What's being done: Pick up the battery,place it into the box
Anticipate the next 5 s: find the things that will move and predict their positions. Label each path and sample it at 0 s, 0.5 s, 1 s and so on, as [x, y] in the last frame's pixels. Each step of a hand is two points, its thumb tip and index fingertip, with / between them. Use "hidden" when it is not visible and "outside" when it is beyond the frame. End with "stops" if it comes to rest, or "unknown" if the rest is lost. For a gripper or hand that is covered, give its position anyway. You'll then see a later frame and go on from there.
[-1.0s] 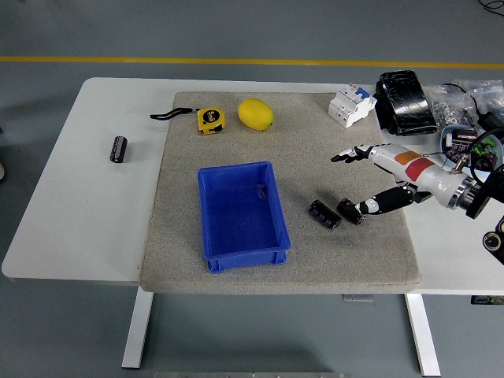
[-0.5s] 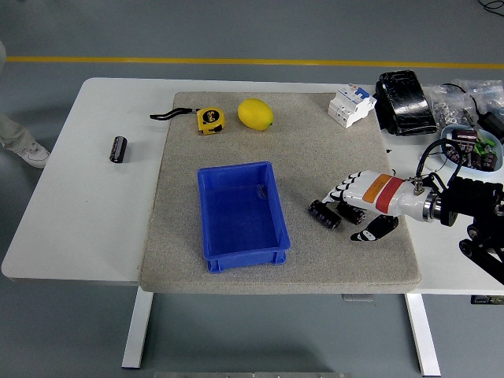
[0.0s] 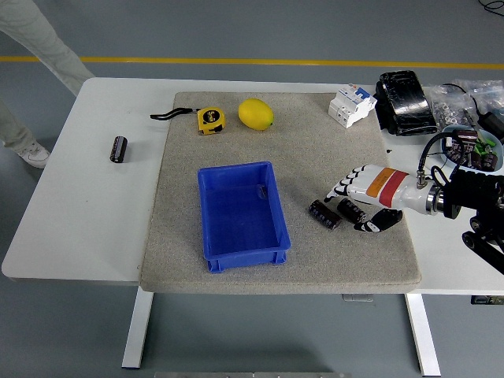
black cylindrical battery: [351, 211] [351, 211] [354, 211] [350, 199] [295, 179] [237, 207] [250, 228] [260, 243] [259, 241] [257, 235] [260, 243]
white and black robot hand: [354, 227]/[324, 200] [363, 224]/[336, 201] [365, 220]/[339, 201] [362, 207]/[334, 189] [309, 186]/[277, 168] [252, 213]/[218, 196] [269, 207]/[216, 171] [316, 200]/[262, 161] [341, 223]/[295, 195] [341, 228]/[300, 205] [341, 228]/[306, 208]

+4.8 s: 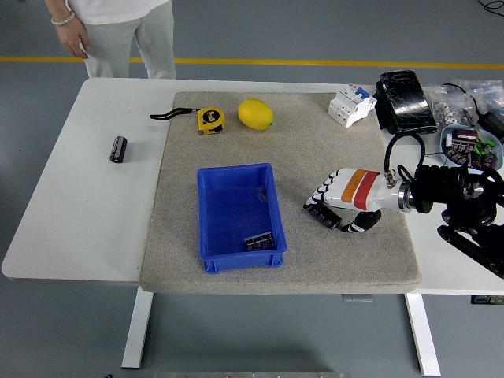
black cylindrical battery: [324, 214] [328, 217] [329, 215] [330, 206] [318, 180] [261, 165] [255, 186] [261, 205] stops
white and black robot hand: [340, 228]/[304, 206] [341, 228]/[308, 209] [341, 228]/[313, 209] [341, 220]/[315, 200] [328, 194]/[303, 171] [272, 181]/[245, 155] [263, 182]/[232, 150] [282, 170]/[252, 131] [345, 141]/[330, 92] [407, 130]/[409, 86] [438, 144]/[434, 115]

